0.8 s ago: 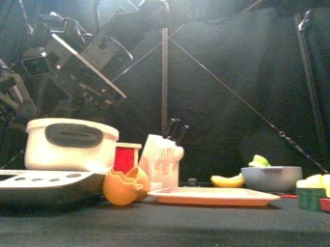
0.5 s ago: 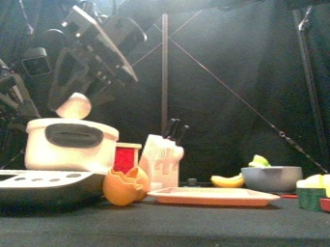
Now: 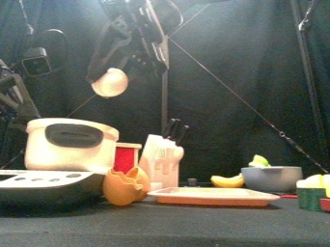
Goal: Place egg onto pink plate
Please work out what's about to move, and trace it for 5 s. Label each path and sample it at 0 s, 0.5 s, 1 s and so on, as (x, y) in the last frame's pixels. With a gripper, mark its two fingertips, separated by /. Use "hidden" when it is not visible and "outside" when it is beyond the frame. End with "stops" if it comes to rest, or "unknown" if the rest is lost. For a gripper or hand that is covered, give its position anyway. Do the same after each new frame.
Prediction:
white egg: (110, 83) (149, 82) (173, 84) (197, 86) (211, 112) (217, 147) (213, 175) (227, 179) (241, 183) (246, 184) (246, 184)
left gripper: (45, 130)/(36, 135) (48, 131)/(38, 136) (51, 131)/(40, 136) (53, 131)/(41, 136) (54, 131)/(43, 136) (57, 130)/(45, 136) (59, 129)/(47, 136) stops
right gripper: (89, 81)/(107, 96) (133, 79)/(145, 95) (158, 82)/(171, 97) (184, 86)/(196, 98) (197, 114)/(213, 125) (201, 150)/(222, 160) (195, 177)/(223, 183) (194, 180)/(221, 186) (192, 182)/(219, 189) (194, 174)/(220, 183) (224, 153)/(243, 168)

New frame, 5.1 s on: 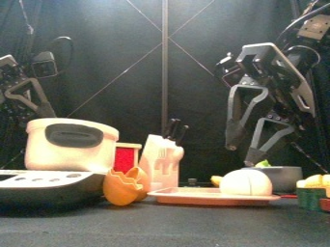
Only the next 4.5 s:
white egg: (246, 184) (245, 184) (245, 184) (248, 184) (250, 184) (253, 184) (254, 184) (255, 184) (255, 184) (261, 184)
pink plate: (213, 196) (216, 196) (218, 196) (219, 196) (220, 196) (221, 196) (221, 196) (221, 196) (221, 196) (226, 196)
right gripper: (232, 149)/(249, 165) (234, 166)/(259, 178) (234, 179)/(266, 187) (230, 176)/(262, 184) (225, 174)/(257, 180) (225, 178)/(257, 182) (227, 173)/(257, 179) (212, 155)/(240, 167) (196, 151)/(226, 170) (198, 165)/(229, 182)

